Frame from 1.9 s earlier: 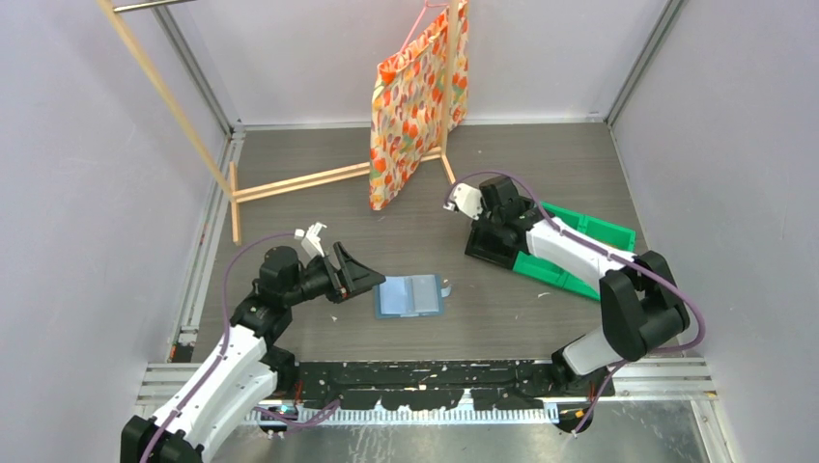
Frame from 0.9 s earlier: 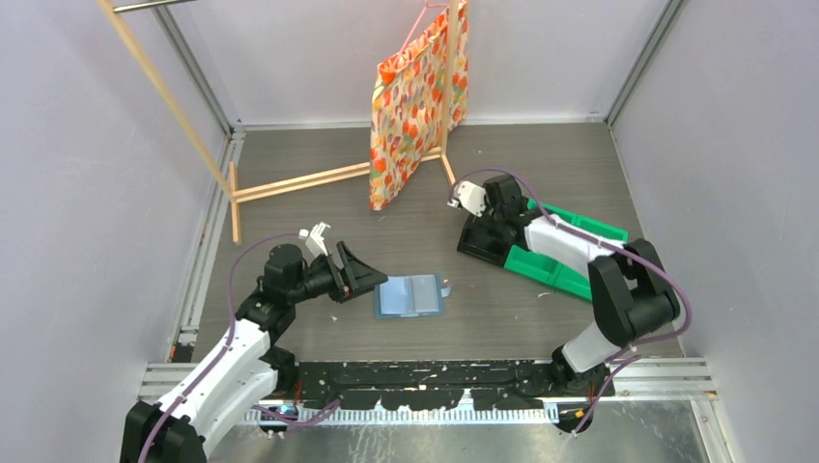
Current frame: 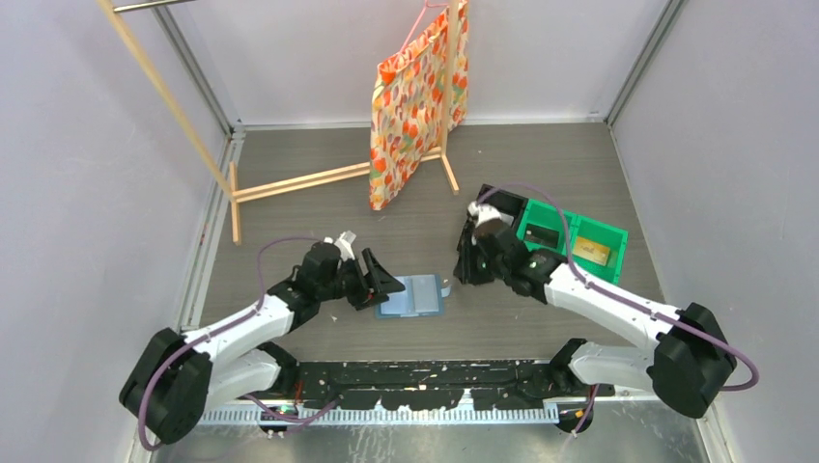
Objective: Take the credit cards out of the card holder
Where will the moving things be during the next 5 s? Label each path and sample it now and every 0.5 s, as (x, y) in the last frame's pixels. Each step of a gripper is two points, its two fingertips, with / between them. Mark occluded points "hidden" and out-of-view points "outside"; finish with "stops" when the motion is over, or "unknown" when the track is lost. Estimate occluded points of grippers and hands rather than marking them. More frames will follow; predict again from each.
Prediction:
robot's left gripper: (388, 296)/(403, 285) (375, 296)/(389, 286) (376, 300)/(389, 292) (381, 298)/(393, 289) (371, 283)/(384, 276) (385, 300)/(397, 293) (388, 299)/(400, 293) (383, 299)/(395, 292) (361, 286)/(374, 279) (398, 296)/(410, 291) (410, 293)/(422, 287)
robot's right gripper: (455, 273)/(463, 272) (436, 292)/(446, 292) (424, 293)/(434, 293) (408, 297)/(418, 297) (427, 281)/(440, 282) (424, 290)/(436, 291) (410, 291)/(420, 293) (399, 290)/(408, 291) (390, 294)/(399, 295) (432, 279)/(440, 280) (442, 290)/(451, 291)

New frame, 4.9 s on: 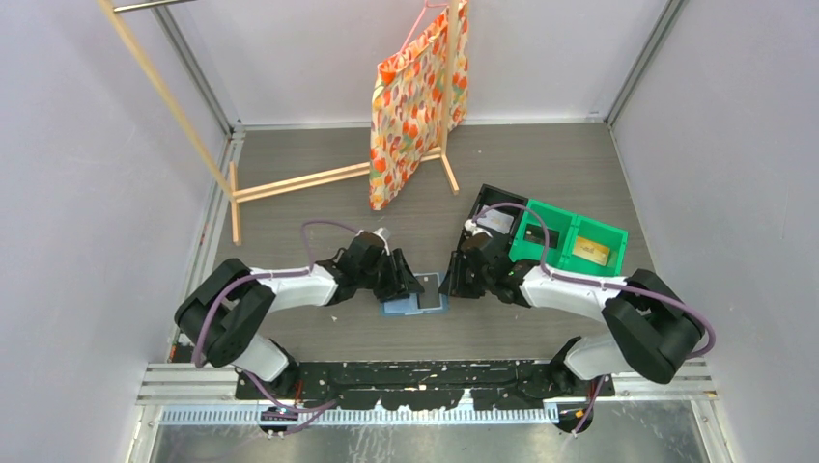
robot's left gripper: (409, 293)/(422, 287) (416, 292)/(424, 288) (413, 291)/(417, 289) (418, 287)/(418, 286) (418, 287)/(419, 287) (419, 293)/(420, 292) (424, 291)/(424, 290) stops

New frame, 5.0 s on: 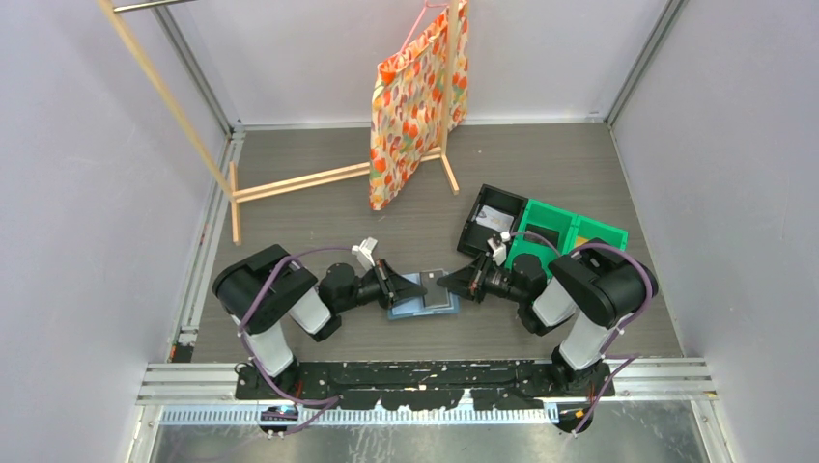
blue card holder: (424, 295) (420, 294) (421, 294) (418, 295) (413, 302) (411, 300) (409, 296) (408, 292) stops

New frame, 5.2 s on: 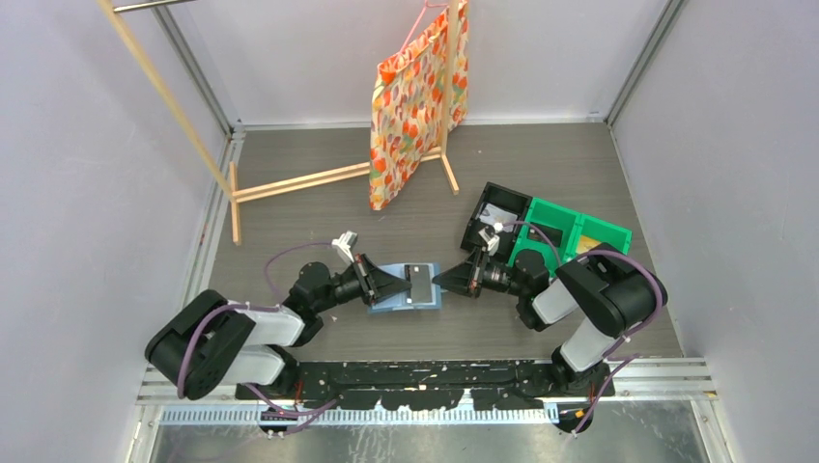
blue card holder: (404, 288) (406, 290) (411, 302) stops
black credit card: (418, 284) (405, 284) (393, 289) (402, 280) (408, 271) (409, 268) (439, 253) (501, 238) (541, 234) hidden hidden
robot's left gripper: (410, 283)/(411, 283) (388, 280)/(389, 280) (385, 289)/(385, 289) (394, 280)/(395, 279) (400, 270)/(400, 269) (401, 269)/(401, 269) (396, 274)/(402, 267) (390, 273)/(399, 268) (389, 276)/(397, 271) (385, 281)/(393, 276) (384, 285)/(393, 280)
robot's right gripper: (433, 279)/(433, 279) (433, 278)/(433, 278) (434, 287)/(437, 295) (444, 265)/(456, 267) (429, 277)/(437, 283) (413, 269)/(415, 271) (424, 267)/(424, 267) (535, 243)/(535, 243) (560, 223)/(560, 223) (565, 234)/(565, 234) (555, 225)/(555, 225)

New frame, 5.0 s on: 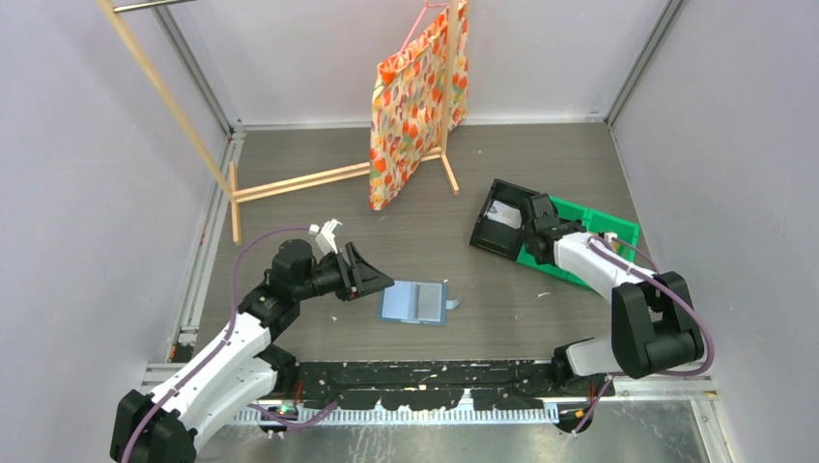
robot's left gripper: (384, 285)/(393, 280) (382, 285)/(391, 280) (383, 286)/(391, 281) (386, 288)/(395, 282) (391, 296)/(401, 289) stops
robot's right gripper: (554, 225)/(554, 225) (552, 215)/(550, 228) (552, 215)/(550, 228) (502, 208)/(513, 222) (430, 303)/(446, 306) (426, 293)/(443, 299) (436, 291)/(453, 298) (432, 292)/(448, 299) (421, 292)/(435, 298) (418, 291)/(424, 294) (421, 294)/(421, 294)

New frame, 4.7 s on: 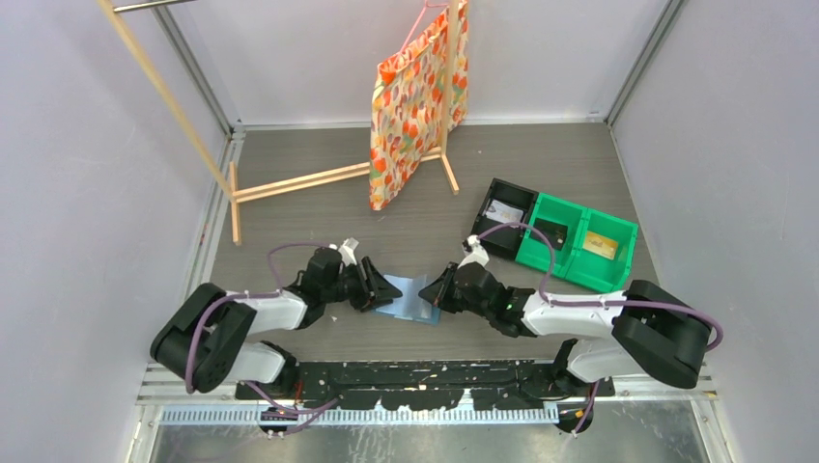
robot's right gripper: (422, 293)/(422, 293) (420, 293)/(420, 294) (409, 289)/(415, 290) (407, 286)/(411, 287) (409, 285)/(409, 285) (406, 286)/(406, 286) (403, 283)/(406, 284) (415, 284)/(421, 286) (406, 298)/(415, 302) (406, 295)/(418, 301) (415, 298)/(416, 298)

